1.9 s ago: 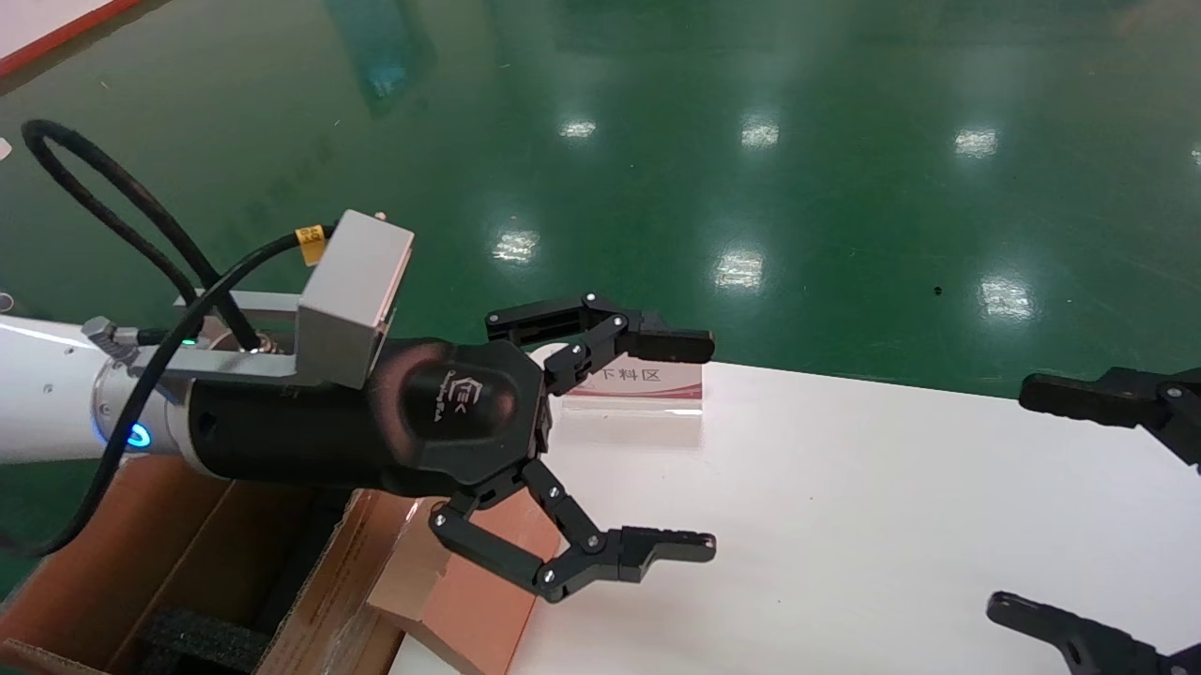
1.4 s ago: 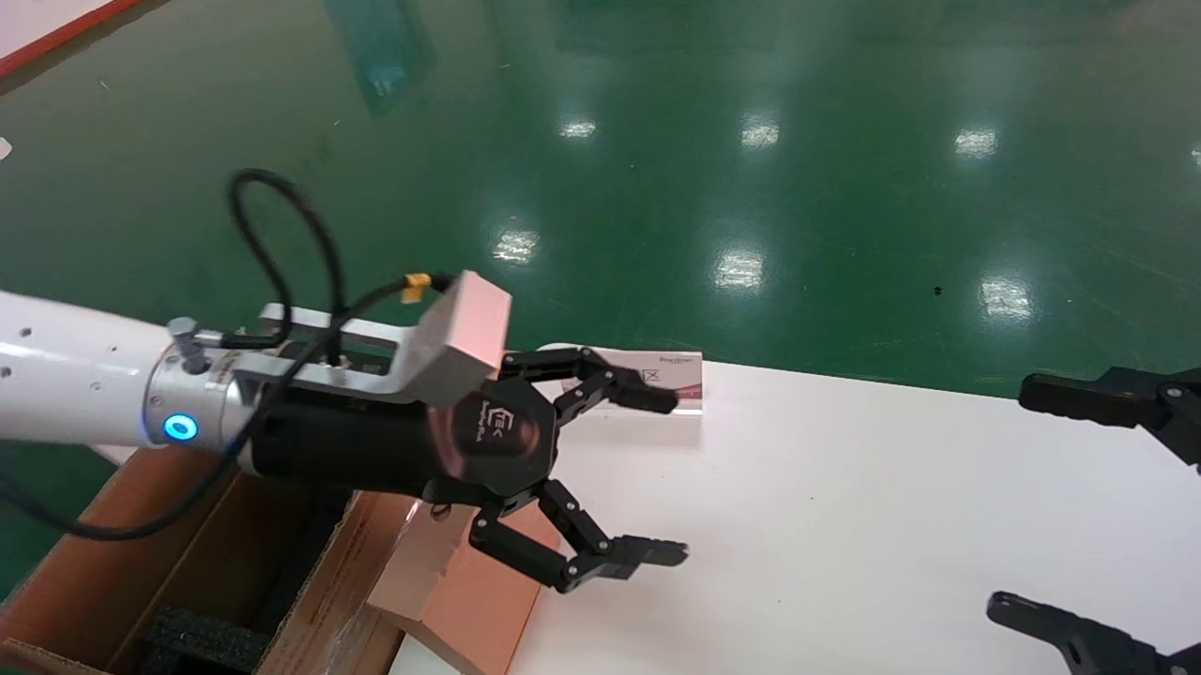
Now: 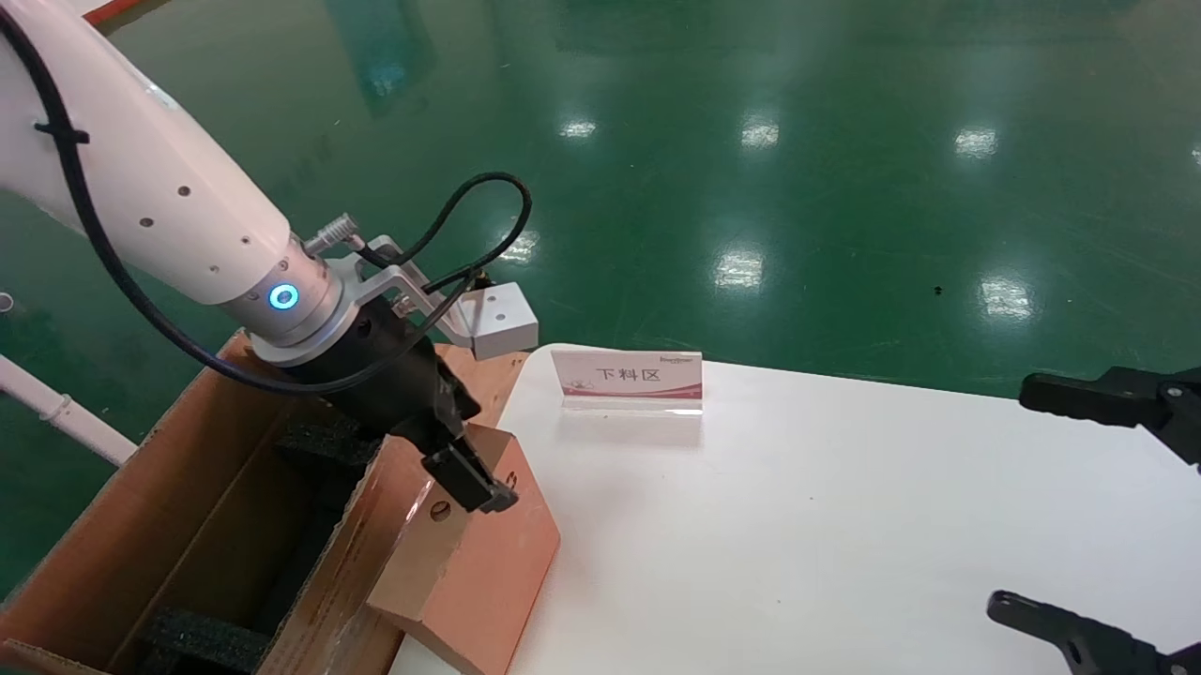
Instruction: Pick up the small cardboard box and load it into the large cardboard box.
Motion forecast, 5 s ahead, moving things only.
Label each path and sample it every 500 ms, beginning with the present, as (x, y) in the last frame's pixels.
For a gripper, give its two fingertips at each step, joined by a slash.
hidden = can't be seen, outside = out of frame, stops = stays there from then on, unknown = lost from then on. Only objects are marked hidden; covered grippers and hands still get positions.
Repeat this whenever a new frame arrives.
small cardboard box: (465, 549) (459, 548) (464, 549) (465, 549) (465, 549) (462, 549) (451, 555) (483, 406) (490, 269) (348, 340) (207, 410)
robot's left gripper: (522, 483)/(500, 408) (497, 472)/(469, 401) (503, 507)/(475, 435) (499, 536)/(473, 462) (497, 542)/(472, 467) (498, 537)/(474, 469) (497, 526)/(481, 480) (531, 428)/(519, 404) (494, 200)/(480, 177) (324, 202)/(309, 178) (228, 348)/(215, 326)
robot's right gripper: outside/(1193, 454) outside/(1193, 454) outside/(1193, 454) outside/(1193, 454) outside/(1193, 454) outside/(1184, 459) (1144, 631)/(1149, 482) (1122, 573)/(1125, 518) (1120, 550)/(1121, 538) stops

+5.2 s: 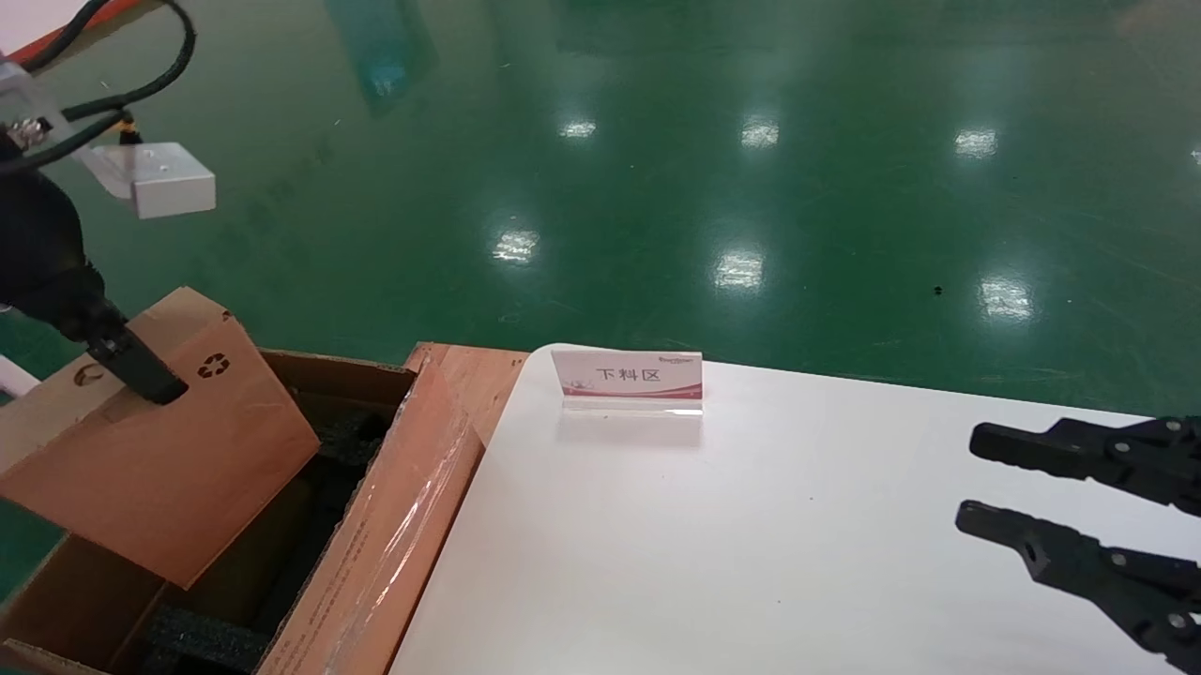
small cardboard box: (150, 439) (160, 464) (175, 482) (174, 490) (170, 486) (167, 482) (168, 486) (182, 497) (180, 502) (186, 506) (207, 517)
large open cardboard box: (244, 533) (244, 533) (244, 533) (244, 533) (243, 533) (242, 533) (242, 533) (242, 533) (220, 527) (233, 531) (244, 533)
robot's left gripper: (215, 373)/(200, 353) (216, 403)/(199, 387) (225, 423)/(207, 410) (218, 433)/(201, 421) (214, 434)/(197, 421) (209, 426)/(192, 413) (210, 428)/(195, 417) (214, 438)/(201, 428) (215, 446)/(202, 436) stops
robot's right gripper: (1122, 570)/(1125, 520) (1142, 626)/(1147, 484) outside/(1182, 459) outside/(1193, 454) stops

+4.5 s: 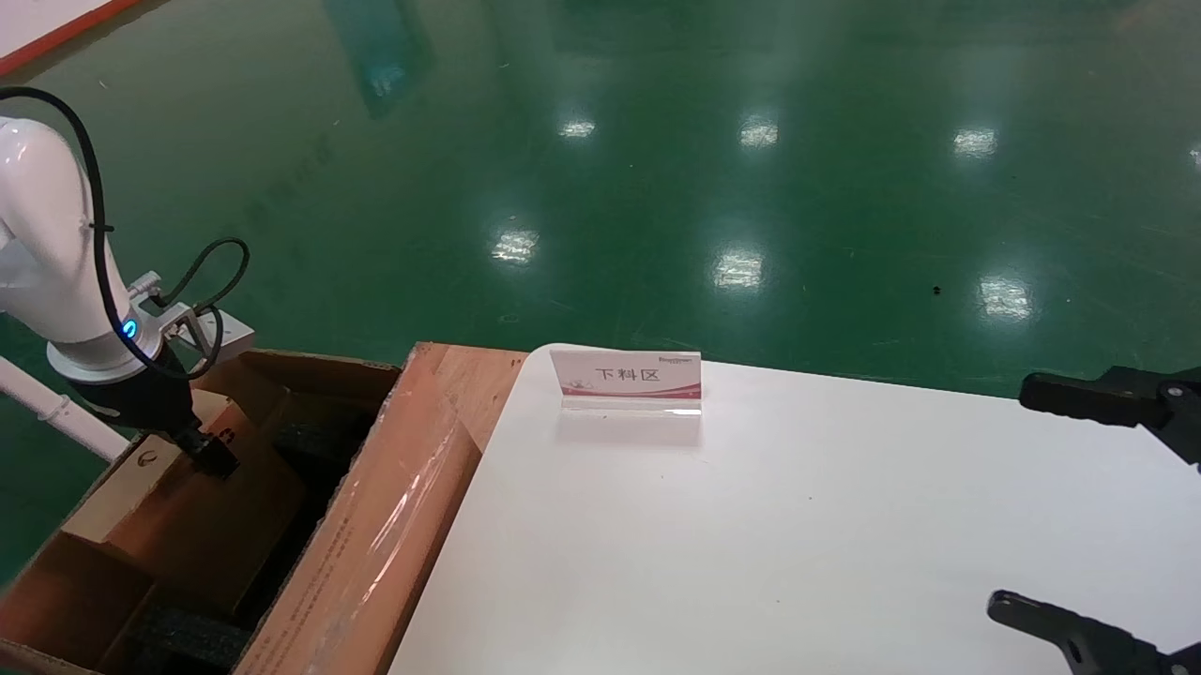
small cardboard box: (186, 506) (207, 517) (270, 553) stops
robot's left gripper: (218, 448)/(205, 438) (222, 451)/(197, 432) (279, 400)/(241, 366) (369, 295)/(325, 252) (492, 322)/(455, 273) (636, 397)/(607, 331) (733, 454)/(709, 356) (732, 492)/(720, 345) (692, 511)/(686, 338) stops

